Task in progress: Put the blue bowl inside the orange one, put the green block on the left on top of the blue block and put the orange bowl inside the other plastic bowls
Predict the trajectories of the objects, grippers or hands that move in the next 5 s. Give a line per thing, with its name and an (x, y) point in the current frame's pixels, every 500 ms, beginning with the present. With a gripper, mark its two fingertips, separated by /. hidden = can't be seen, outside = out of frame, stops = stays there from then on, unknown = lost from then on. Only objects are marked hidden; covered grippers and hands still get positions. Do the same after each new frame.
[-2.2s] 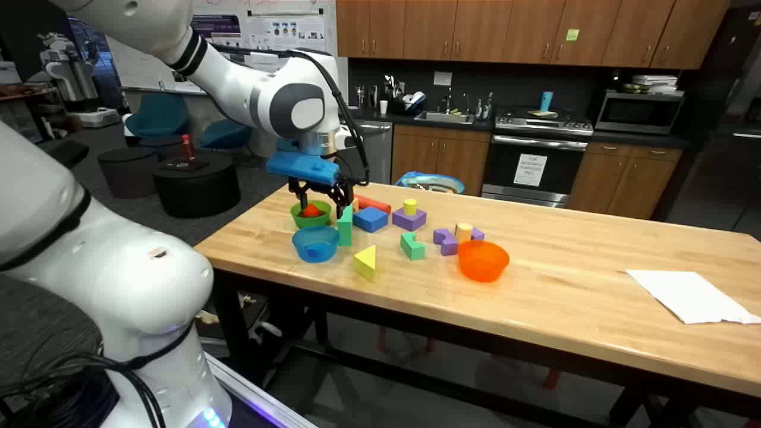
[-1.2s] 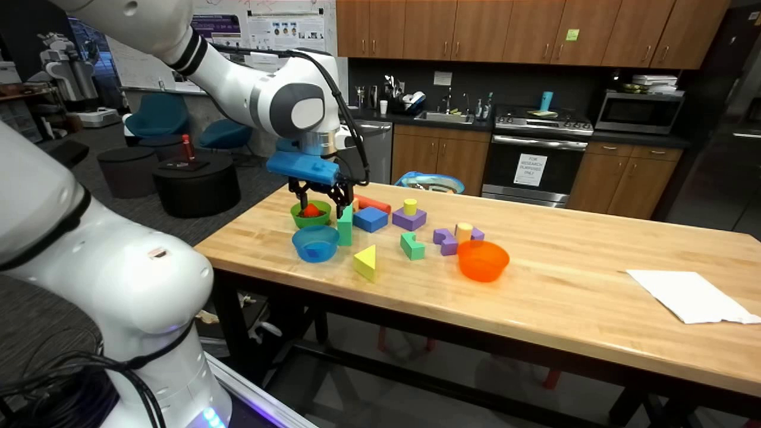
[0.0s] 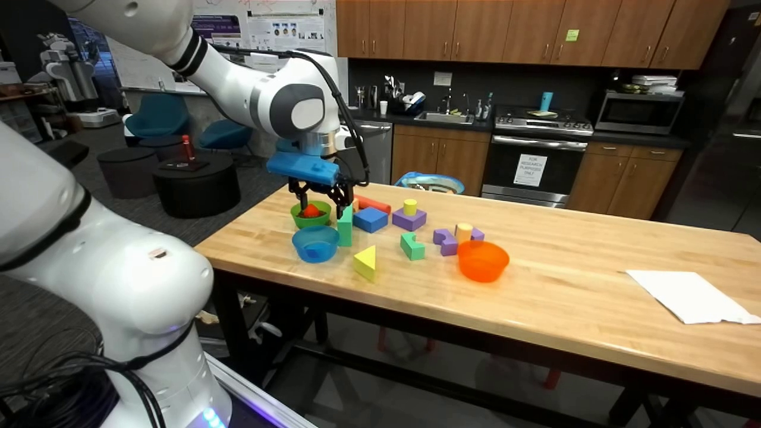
blue bowl: (315, 244) (315, 244) (315, 244) (315, 244) (315, 244) (315, 244) (315, 244) (315, 244) (314, 244) (311, 236) (318, 203)
gripper: (339, 218)/(306, 210) (339, 220)/(306, 213) (347, 219)/(316, 214) (355, 217)/(324, 215) (351, 230)/(320, 226) (346, 245)/(314, 239) (347, 253)/(316, 244) (344, 260)/(317, 252) (335, 261)/(325, 258) (331, 251)/(330, 250) (341, 218)/(339, 217)

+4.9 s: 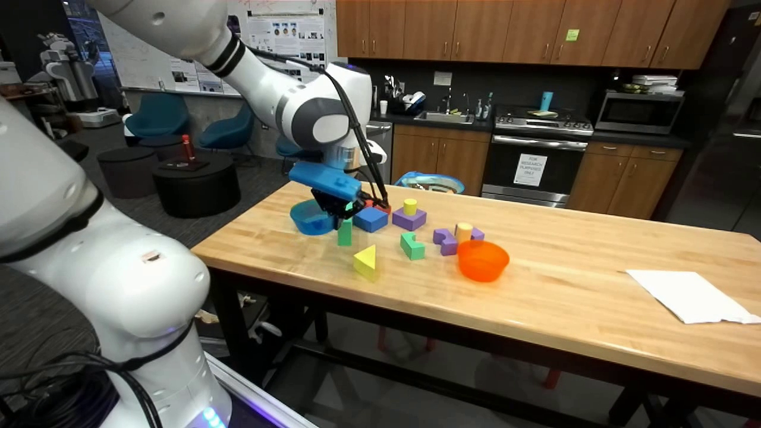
blue bowl: (313, 216) (337, 174) (379, 167) (441, 181) (478, 188) (497, 197) (495, 221) (479, 229) (479, 230) (479, 233) (477, 240)
gripper: (337, 229)/(335, 229) (359, 189)/(357, 188) (400, 184)/(398, 183) (474, 195)/(472, 194) (510, 204)/(507, 203) (523, 212)/(521, 211) (517, 236)/(515, 235) (498, 243)/(497, 242) (503, 242)/(501, 241) (502, 244)/(500, 243) (502, 247)/(496, 245)

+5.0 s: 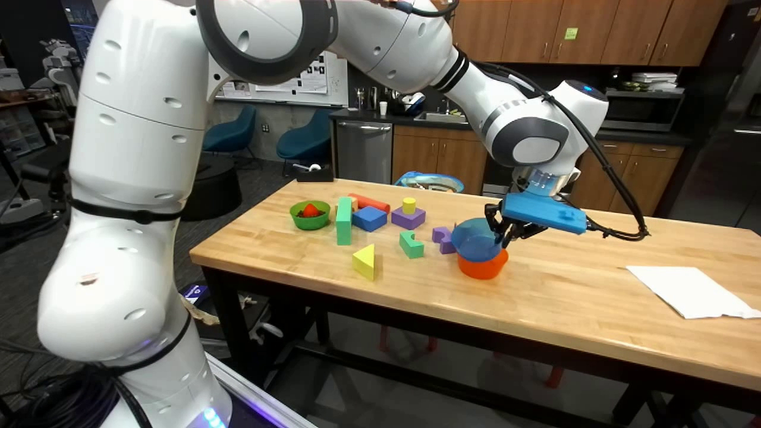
gripper: (502, 247)/(496, 245) (514, 248)/(488, 242) (515, 248)/(476, 240) (488, 255)/(448, 253) (477, 261)/(437, 266) (466, 269)/(429, 280) (462, 277)/(425, 287) (443, 286)/(408, 295) (412, 279)/(380, 291) (374, 256)/(342, 267) (353, 232)/(323, 243)

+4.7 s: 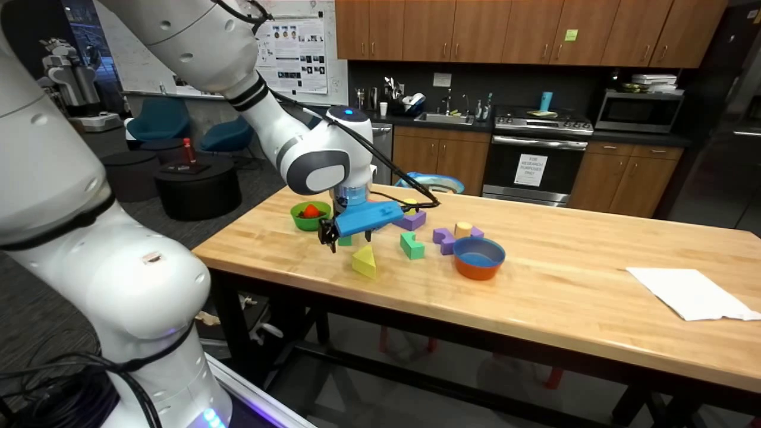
green arch block: (345, 222) (338, 223) (332, 222) (328, 220) (328, 211) (340, 204) (359, 201) (369, 202) stops
gripper: (366, 240)/(334, 250) (345, 231)/(315, 242) (338, 228)/(310, 241) (334, 225)/(308, 236) (329, 219)/(314, 224) (339, 206)/(326, 210) (363, 193)/(348, 195) (378, 189)/(348, 192) (361, 216)/(330, 221) (347, 227)/(315, 235) (329, 243)/(299, 253)

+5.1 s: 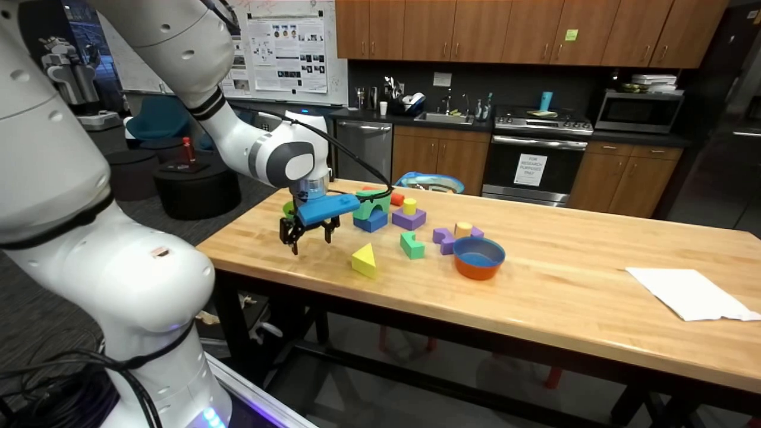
gripper: (327, 243)/(297, 253) (309, 235)/(280, 246) (312, 234)/(285, 247) (311, 230)/(291, 247) (299, 223)/(284, 242) (296, 211)/(284, 232) (303, 204)/(290, 224) (304, 215)/(291, 233) (303, 220)/(295, 231) (301, 222)/(299, 225) (301, 222)/(299, 225)

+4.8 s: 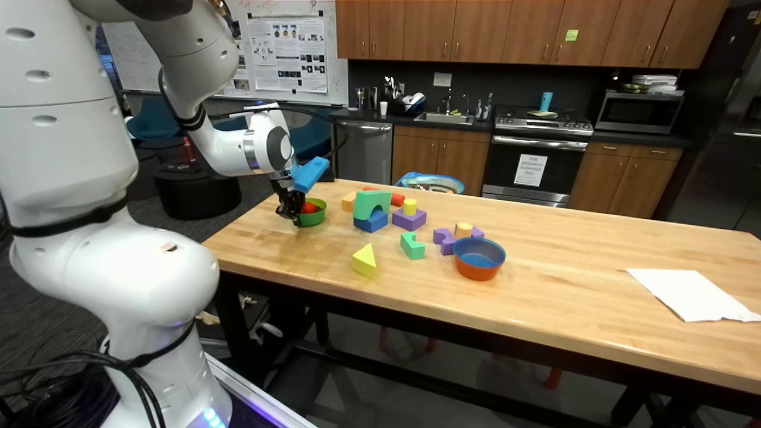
green bowl: (307, 212) (306, 206) (305, 201) (314, 194) (333, 191) (356, 190) (393, 181) (433, 170) (455, 175) (468, 188) (478, 203)
red toy fruit: (308, 208) (306, 203) (304, 197) (313, 191) (332, 187) (354, 186) (390, 175) (427, 164) (450, 169) (463, 182) (473, 197)
gripper: (301, 222)/(299, 225) (300, 221)/(299, 224) (297, 214)/(295, 216) (305, 205)/(303, 208) (323, 204)/(321, 207) (344, 203)/(341, 206) (377, 196)/(374, 199) (423, 178)/(421, 182) (440, 187)/(438, 190) (456, 195)/(455, 198) (464, 215)/(462, 218)

